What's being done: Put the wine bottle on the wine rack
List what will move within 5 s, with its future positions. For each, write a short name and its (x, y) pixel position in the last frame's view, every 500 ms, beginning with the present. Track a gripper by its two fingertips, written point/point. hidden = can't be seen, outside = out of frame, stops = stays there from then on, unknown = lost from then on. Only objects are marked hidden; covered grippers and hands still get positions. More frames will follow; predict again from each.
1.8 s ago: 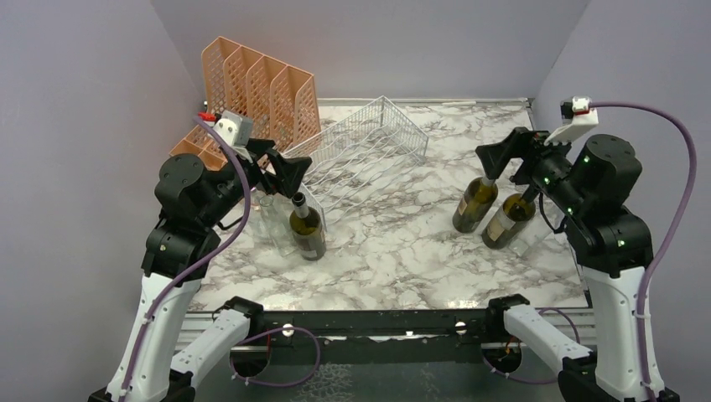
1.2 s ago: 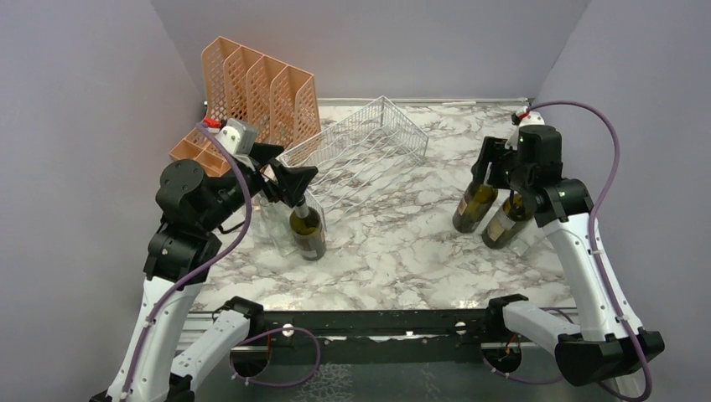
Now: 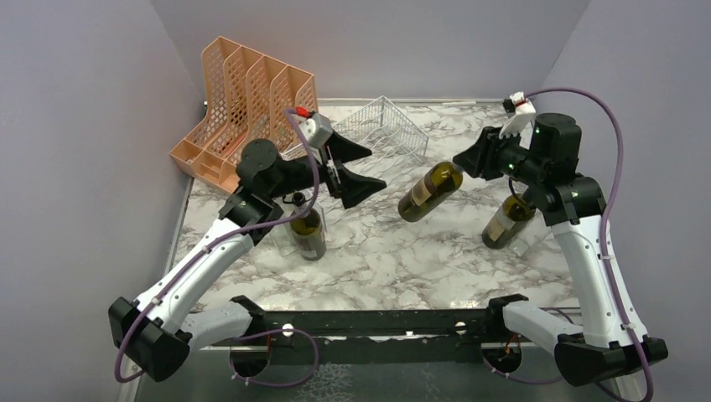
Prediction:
green wine bottle with brown label: (432, 190) (420, 166) (419, 163) (417, 160) (414, 149) (410, 143) (413, 144) (415, 145) (420, 145) (428, 145) (436, 145)
robot's left gripper: (372, 150)/(386, 181) (396, 159)/(413, 190) (396, 155)/(410, 189) (401, 152)/(412, 182) (402, 135)/(408, 166) (410, 122)/(405, 145) (415, 124)/(405, 141) (423, 129)/(411, 144) (422, 128)/(409, 144) (426, 121)/(414, 143) (395, 105)/(409, 144)
robot's right gripper: (456, 157)/(464, 156) (451, 137)/(458, 138) (449, 135)/(455, 135) (449, 134)/(455, 133) (452, 145)/(472, 139) (458, 166)/(485, 148) (448, 182)/(468, 170) (442, 190)/(456, 181) (435, 192)/(441, 188) (448, 182)/(456, 179) (447, 190)/(455, 188)

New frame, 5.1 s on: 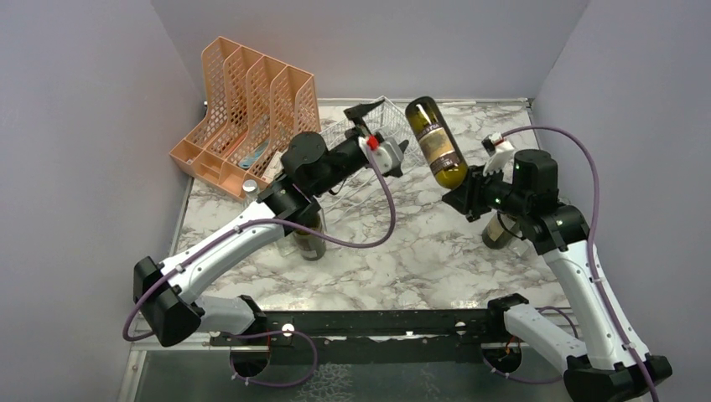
green wine bottle with brown label: (438, 145) (424, 183) (416, 201) (401, 212) (384, 220) (368, 225) (354, 222) (342, 213) (331, 203) (327, 200) (325, 199)
robot's left gripper: (385, 101)/(407, 139) (357, 128)/(391, 148) (348, 128)/(383, 146) (338, 130)/(374, 147) (335, 129)/(372, 146) (333, 131)/(370, 149) stops
robot's right gripper: (444, 196)/(452, 194) (435, 231)/(442, 230) (430, 240)/(437, 239) (416, 250)/(424, 248) (401, 257)/(408, 255) (388, 262)/(394, 260) (370, 262)/(376, 261) (349, 247)/(355, 246) (335, 234)/(341, 233) (328, 228)/(337, 228) (326, 226)/(341, 226)

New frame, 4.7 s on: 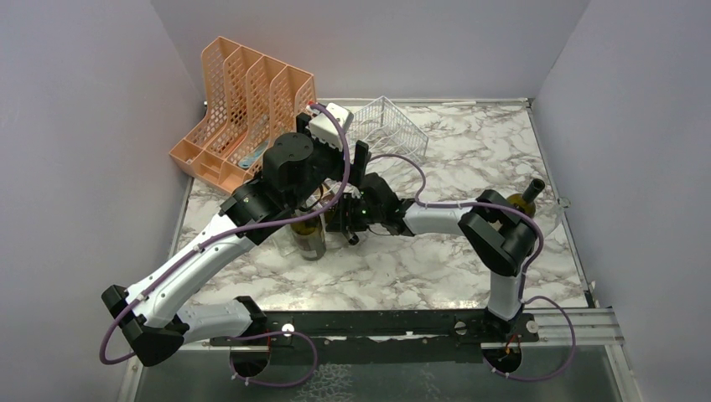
green wine bottle with silver neck: (308, 231) (308, 231) (308, 231) (308, 231) (308, 231) (309, 235) (310, 241) (331, 240) (375, 232) (401, 223) (398, 213)
robot's left gripper: (333, 134)/(369, 153) (331, 135)/(367, 154) (312, 113)/(354, 130) (262, 107)/(310, 116) (224, 121)/(275, 128) (213, 139)/(262, 146) (224, 151)/(271, 160) (246, 156)/(289, 170) (302, 167)/(337, 188) (368, 189)/(387, 220) (393, 196)/(403, 231)
robot's right gripper: (328, 227)/(338, 227) (327, 221)/(345, 221) (339, 205)/(357, 200) (323, 219)/(334, 202) (301, 218)/(305, 195) (294, 218)/(294, 208) (289, 215)/(289, 209) (314, 216)/(316, 208) (373, 200)/(378, 192) (406, 184)/(413, 179) (404, 177)/(411, 171)

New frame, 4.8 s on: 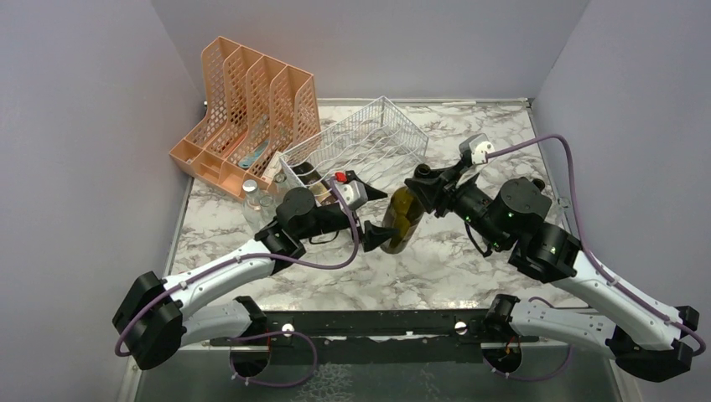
green wine bottle with silver neck: (402, 217) (391, 208) (388, 205) (394, 192) (400, 179) (403, 172) (399, 181) (401, 182) (418, 178) (430, 184) (411, 216)
robot's left gripper: (388, 195)/(400, 229) (390, 202)/(400, 236) (391, 198)/(400, 226) (385, 184)/(397, 213) (403, 154)/(406, 181) (416, 157)/(409, 178) (415, 168)/(403, 187) (414, 172)/(401, 189) (415, 161)/(404, 183) (389, 129)/(401, 165) (344, 132)/(379, 153)
robot's right gripper: (408, 177)/(415, 172) (402, 172)/(409, 167) (398, 174)/(404, 168) (415, 188)/(438, 170) (449, 199)/(474, 185) (440, 215)/(459, 205) (419, 233)/(435, 224) (415, 232)/(423, 228) (427, 219)/(437, 217) (433, 233)/(443, 232) (420, 260)/(428, 258)

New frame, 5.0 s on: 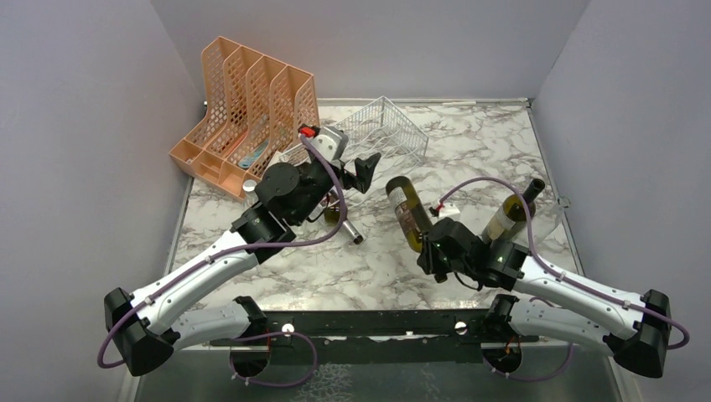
green wine bottle with silver neck: (411, 217) (392, 221) (381, 223) (370, 219) (359, 205) (352, 192) (349, 183) stops
robot's left gripper: (344, 131)/(379, 153) (329, 155)/(365, 170) (330, 149)/(366, 164) (335, 145)/(371, 160) (335, 145)/(371, 161) (331, 145)/(368, 160) (330, 147)/(366, 163) (328, 147)/(364, 163) (322, 146)/(359, 162) (313, 156)/(350, 172) (330, 161)/(364, 178)
robot's right gripper: (420, 260)/(429, 258) (406, 264)/(415, 261) (397, 264)/(405, 261) (387, 258)/(394, 254) (375, 239)/(383, 235) (363, 222)/(370, 217) (359, 216)/(366, 212) (352, 215)/(369, 204) (368, 200)/(389, 189) (433, 160)/(463, 157) (521, 138)/(556, 148)

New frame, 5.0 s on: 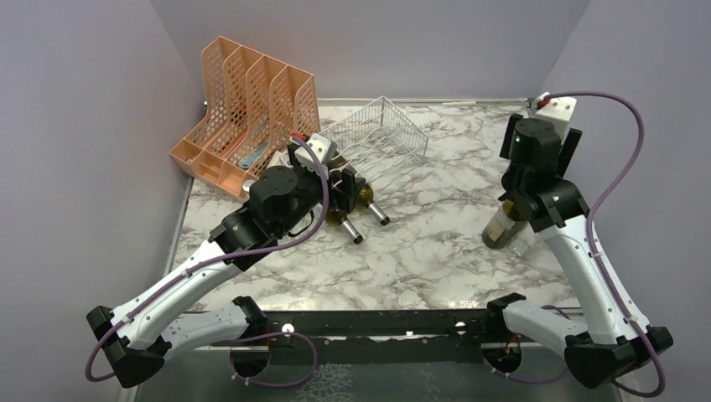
green wine bottle with black neck: (510, 219) (510, 219) (510, 219) (510, 219) (505, 218) (478, 213) (442, 224) (426, 227) (416, 227) (408, 227) (407, 217)
robot's left gripper: (330, 161)/(364, 179) (333, 161)/(367, 179) (335, 162)/(368, 180) (335, 162)/(369, 180) (336, 163)/(369, 181) (344, 165)/(375, 183) (385, 190)/(406, 214) (407, 216)/(419, 241) (410, 215)/(420, 241) (414, 222)/(419, 246) (408, 211)/(414, 239)
robot's right gripper: (522, 138)/(557, 148) (522, 161)/(547, 172) (522, 162)/(550, 174) (527, 163)/(554, 176) (526, 180)/(541, 187) (502, 178)/(512, 181) (456, 186)/(464, 186) (440, 186)/(447, 184) (432, 184)/(437, 181) (427, 184)/(431, 180) (437, 182)/(450, 170)

